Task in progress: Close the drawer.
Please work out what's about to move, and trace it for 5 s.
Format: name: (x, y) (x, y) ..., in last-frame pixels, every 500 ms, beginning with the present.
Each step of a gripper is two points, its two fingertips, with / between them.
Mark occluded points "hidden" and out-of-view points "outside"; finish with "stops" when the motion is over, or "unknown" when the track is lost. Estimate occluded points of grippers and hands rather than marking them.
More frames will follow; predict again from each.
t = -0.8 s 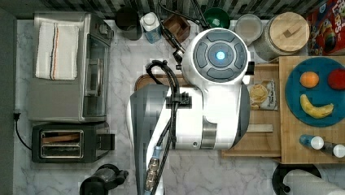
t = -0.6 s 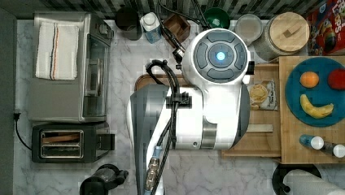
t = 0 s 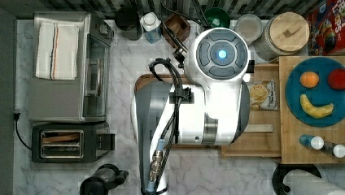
wooden drawer with black handle: (251, 110) (251, 110) (251, 110) (251, 110) (251, 110) (251, 110) (251, 110) (251, 110) (256, 110) (268, 110) (291, 110)
bag of potato chips: (253, 96) (253, 96) (253, 96) (253, 96) (253, 96) (253, 96) (253, 96) (253, 96) (258, 96) (270, 96) hidden
pale rectangular bar: (257, 128) (257, 128) (257, 128) (257, 128) (257, 128) (257, 128) (257, 128) (257, 128) (262, 128) (274, 128) hidden
gripper: (208, 83)/(186, 61) (207, 89)/(181, 75) (194, 95)/(177, 90) (186, 86)/(181, 85) (185, 95)/(181, 94) (186, 98)/(182, 98) (192, 103)/(188, 103) (203, 107)/(199, 107) (209, 106)/(205, 106) (221, 108)/(217, 109) (247, 106)/(243, 107)

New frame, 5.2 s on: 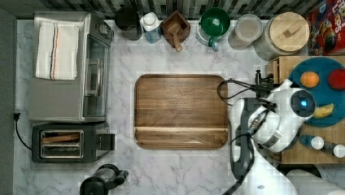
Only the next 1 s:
gripper: (258, 107)/(253, 107) (265, 107)/(261, 107) (265, 106)/(261, 107)

